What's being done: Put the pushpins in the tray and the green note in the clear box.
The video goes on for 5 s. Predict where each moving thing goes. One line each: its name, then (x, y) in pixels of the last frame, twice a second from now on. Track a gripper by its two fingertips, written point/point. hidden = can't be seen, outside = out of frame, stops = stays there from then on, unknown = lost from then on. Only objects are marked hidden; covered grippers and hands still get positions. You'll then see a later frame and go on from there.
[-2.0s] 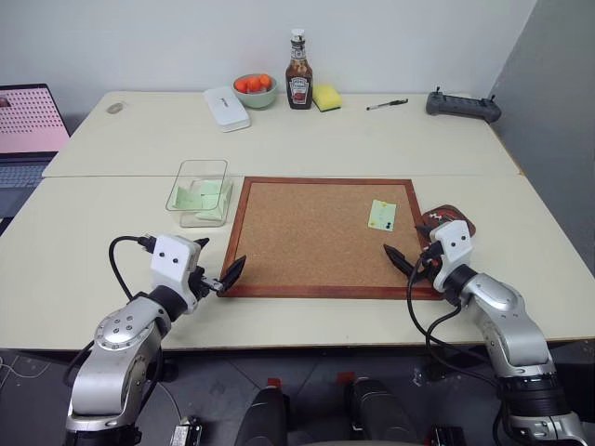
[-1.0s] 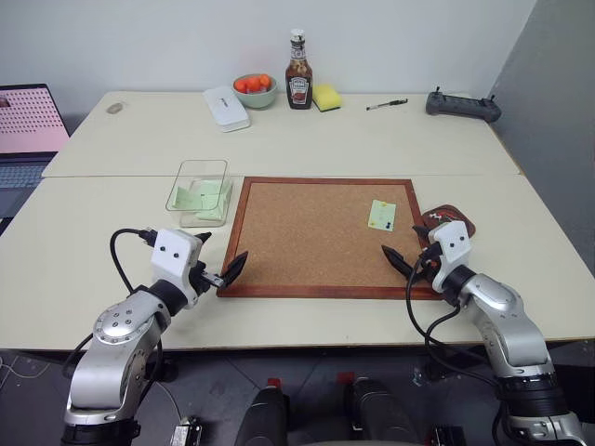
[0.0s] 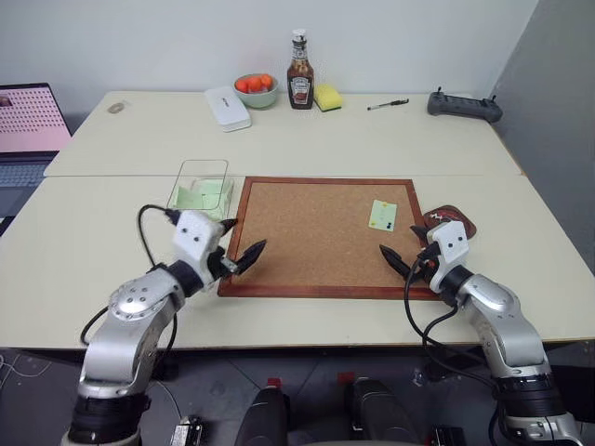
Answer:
left gripper: (238, 219)/(267, 240) (310, 223)/(314, 231) (313, 238)/(315, 242) (315, 241)/(316, 244) stops
right gripper: (379, 244)/(410, 226) (378, 244)/(409, 226) (376, 240)/(408, 222) (370, 215)/(401, 200) (370, 204)/(392, 194) (376, 204)/(388, 198) (381, 204)/(386, 202) (384, 201)/(388, 199) (395, 186)/(398, 184) (438, 203)/(440, 200) (444, 226)/(450, 221)

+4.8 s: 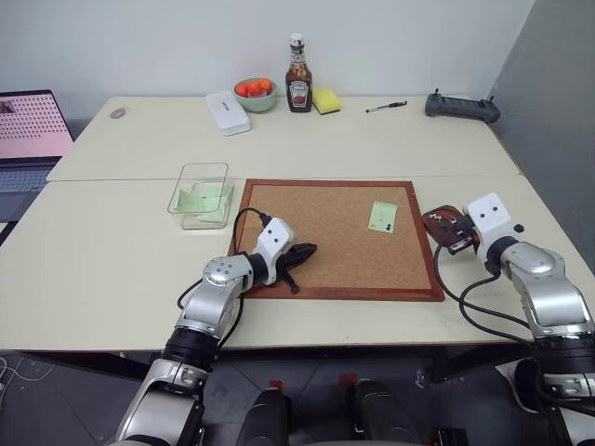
blue pushpin: (388, 227) (388, 227) (388, 227) (388, 227) (388, 227) (387, 226) (398, 209) hidden hidden (446, 224) (446, 224)
right gripper: (445, 225)/(448, 222) (441, 227)/(453, 218) (423, 221)/(448, 202) (386, 229)/(412, 213) (382, 228)/(393, 221) (385, 227)/(388, 224) (396, 209)/(398, 207) (426, 218)/(429, 215) (442, 229)/(448, 223) (438, 224)/(454, 211) (397, 223)/(416, 207)

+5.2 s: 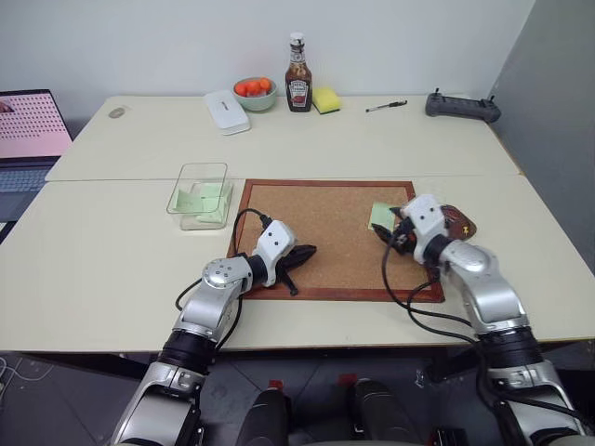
yellow pushpin: (373, 225) (373, 225) (373, 217) (373, 208) (388, 203) (424, 216) (454, 227) hidden hidden hidden hidden
left gripper: (315, 246)/(316, 249) (314, 246)/(315, 249) (314, 246)/(315, 249) (314, 246)/(315, 249) (315, 246)/(316, 249) (316, 246)/(317, 249) (316, 246)/(317, 249) (314, 241)/(317, 245) (302, 218)/(311, 231) (296, 216)/(311, 237) (298, 216)/(314, 238)
right gripper: (372, 224)/(390, 208) (368, 226)/(378, 219) (370, 218)/(377, 212) (371, 210)/(376, 205) (386, 204)/(389, 201) (421, 220)/(428, 213) (447, 233)/(461, 220) (426, 216)/(454, 194) (391, 208)/(417, 191) (377, 212)/(397, 200) (381, 210)/(386, 206)

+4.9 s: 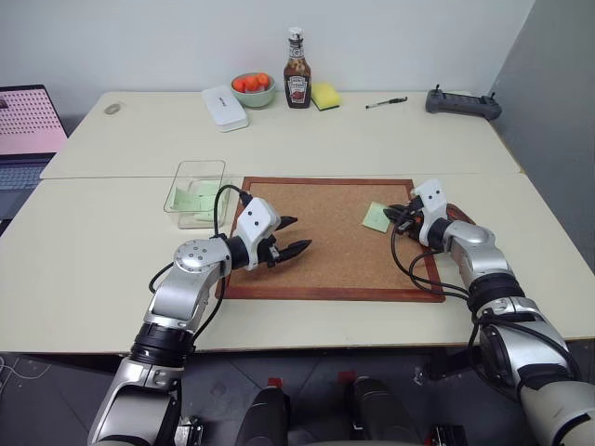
green paper note: (377, 217) (362, 214) (344, 209) (332, 210) (330, 213) (331, 212) (323, 212) (230, 190) (181, 182) (201, 193) (201, 193)
left gripper: (297, 219)/(312, 241) (300, 205)/(321, 230) (311, 200)/(332, 222) (323, 203)/(343, 218) (334, 220)/(338, 224) (334, 222)/(336, 224) (324, 218)/(327, 220) (229, 196)/(231, 199) (177, 186)/(179, 190) (173, 178)/(194, 187) (162, 171)/(202, 184)
right gripper: (383, 211)/(389, 206) (371, 205)/(374, 202) (355, 197)/(357, 194) (343, 196)/(344, 194) (339, 199)/(341, 197) (340, 200)/(342, 198) (337, 215)/(349, 190) (309, 230)/(321, 195) (291, 234)/(304, 194) (292, 230)/(307, 190) (295, 230)/(309, 190)

